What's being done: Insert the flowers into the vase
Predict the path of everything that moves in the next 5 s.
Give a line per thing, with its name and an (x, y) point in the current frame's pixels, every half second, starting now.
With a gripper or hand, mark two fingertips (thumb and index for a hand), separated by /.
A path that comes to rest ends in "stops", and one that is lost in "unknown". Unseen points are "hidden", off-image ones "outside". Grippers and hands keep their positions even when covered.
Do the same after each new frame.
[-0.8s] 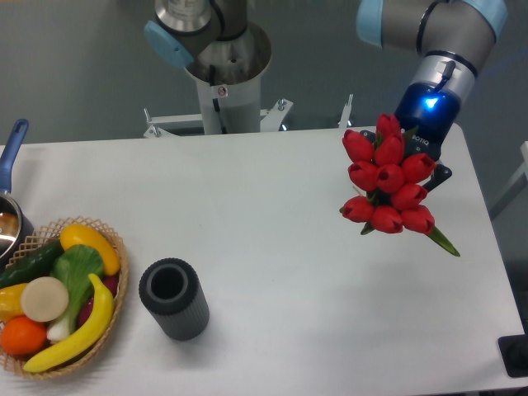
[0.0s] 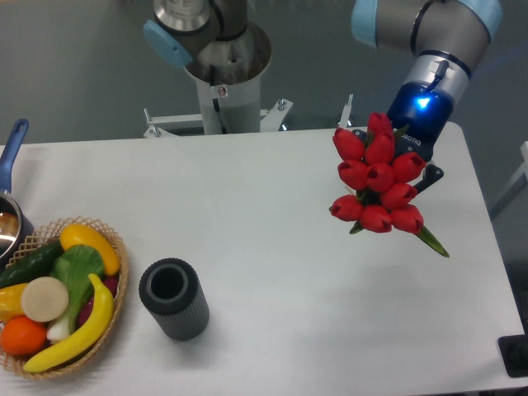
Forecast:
red tulip bouquet: (378, 180) (319, 173) (261, 166) (202, 158) (158, 175) (158, 199) (158, 220) (158, 236) (158, 251) (159, 261) (159, 268)
gripper: (371, 216)/(356, 208) (333, 225)/(319, 215) (257, 205)/(245, 193) (182, 198)/(174, 186) (141, 218)/(135, 205) (139, 231)/(133, 218) (143, 249)/(137, 237) (147, 263)/(142, 251) (152, 276)/(147, 264) (152, 283)/(146, 271) (154, 290)/(149, 277)

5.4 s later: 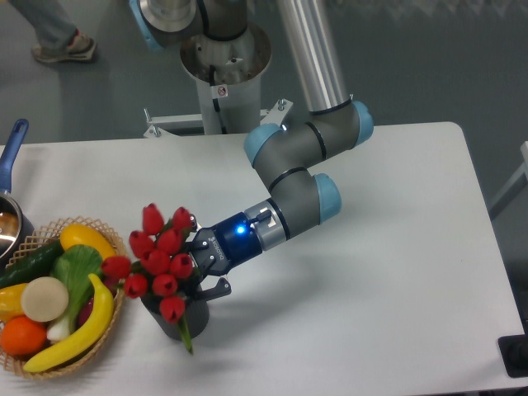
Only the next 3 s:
red tulip bouquet: (156, 272) (147, 269) (146, 268) (146, 268) (162, 261) (198, 248) (214, 243)
dark gray ribbed vase: (174, 299) (174, 299) (174, 299) (174, 296) (188, 286) (221, 274) (236, 268)
human hand: outside outside outside (165, 350)/(202, 323) (157, 318)/(209, 287) outside outside
gripper: (162, 299)/(147, 266) (175, 291)/(151, 244) (184, 279)/(159, 235) (244, 254)/(210, 218) (380, 199)/(330, 181) (480, 123)/(421, 123) (490, 97)/(433, 98)

